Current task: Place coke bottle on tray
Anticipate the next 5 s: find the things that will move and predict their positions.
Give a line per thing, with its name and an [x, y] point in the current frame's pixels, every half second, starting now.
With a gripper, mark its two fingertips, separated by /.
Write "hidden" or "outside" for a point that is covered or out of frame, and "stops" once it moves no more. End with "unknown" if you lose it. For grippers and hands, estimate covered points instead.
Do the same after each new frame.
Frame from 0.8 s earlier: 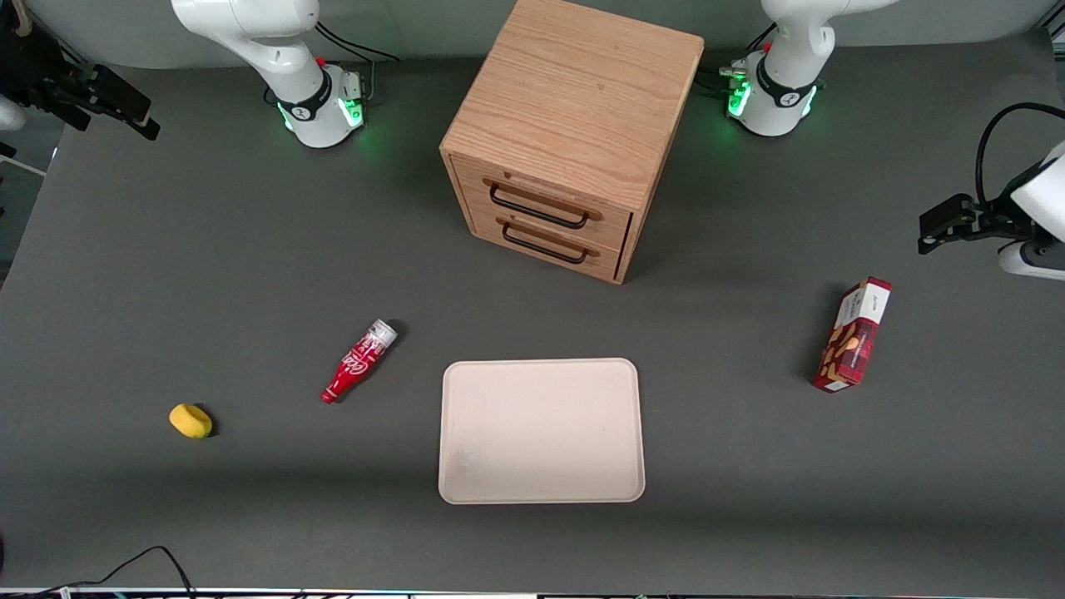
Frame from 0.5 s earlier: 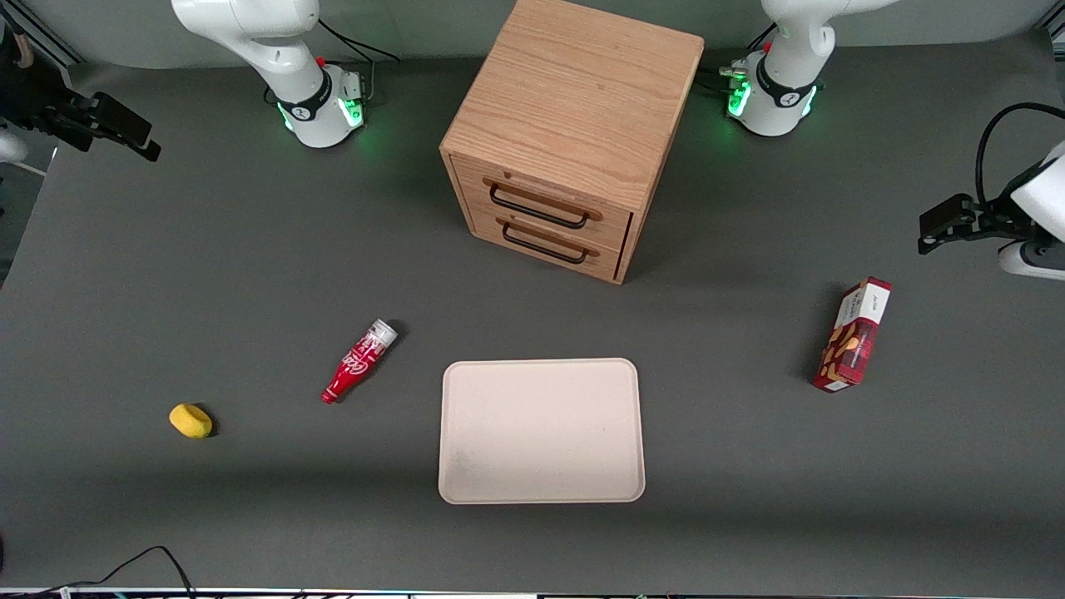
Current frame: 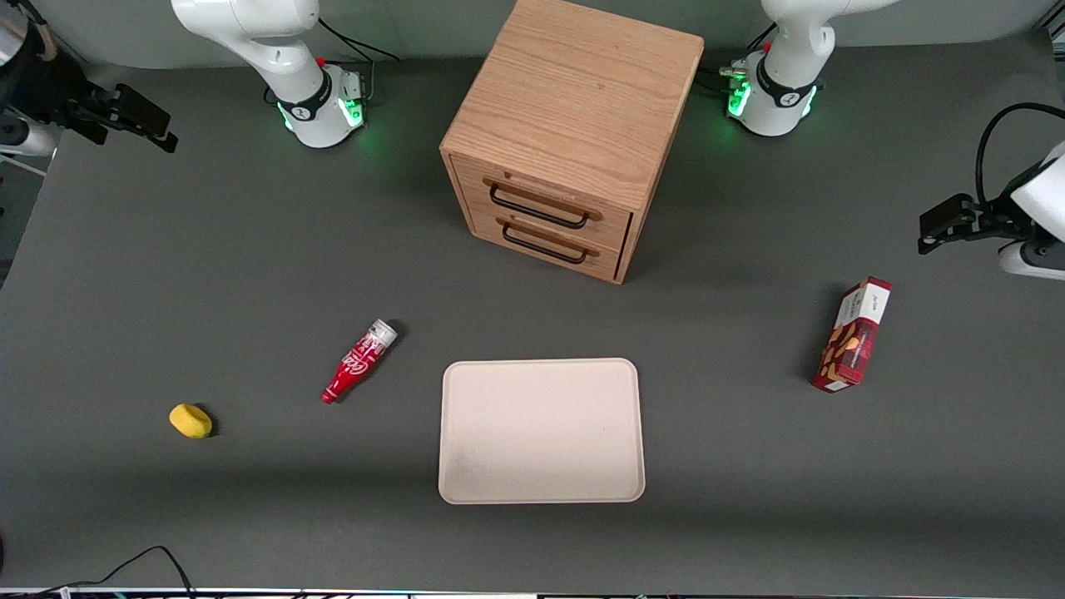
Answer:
red coke bottle: [361, 359] [361, 359] [361, 359] [361, 359] [362, 361] [355, 363] [324, 360] [370, 364] [422, 395] [454, 415] [464, 416]
gripper: [109, 141]/[173, 148] [215, 241]/[263, 269] [319, 325]/[352, 359] [348, 347]/[376, 378] [356, 349]/[378, 373] [355, 354]/[373, 371] [301, 355]/[328, 366] [365, 359]/[396, 364] [451, 404]/[476, 407] [443, 412]/[468, 414] [440, 413]/[472, 415]

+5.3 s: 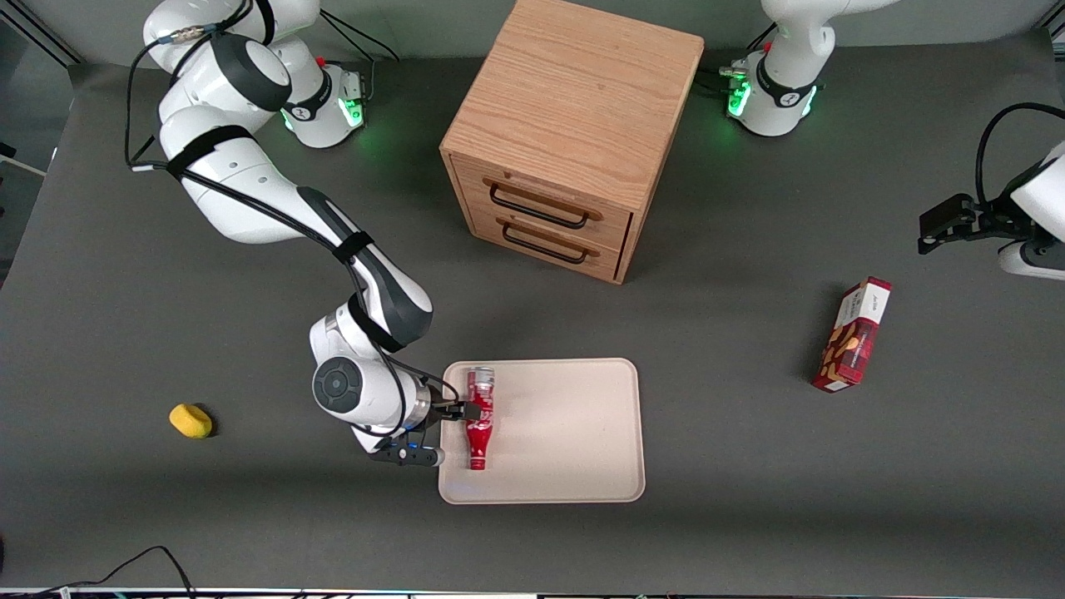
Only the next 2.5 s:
red coke bottle: [479, 416] [516, 416] [552, 416] [587, 416] [619, 416] [627, 416]
gripper: [433, 413]/[475, 416] [429, 417]/[471, 419] [355, 392]/[408, 396] [221, 292]/[288, 302] [75, 172]/[140, 184] [113, 151]/[172, 162]

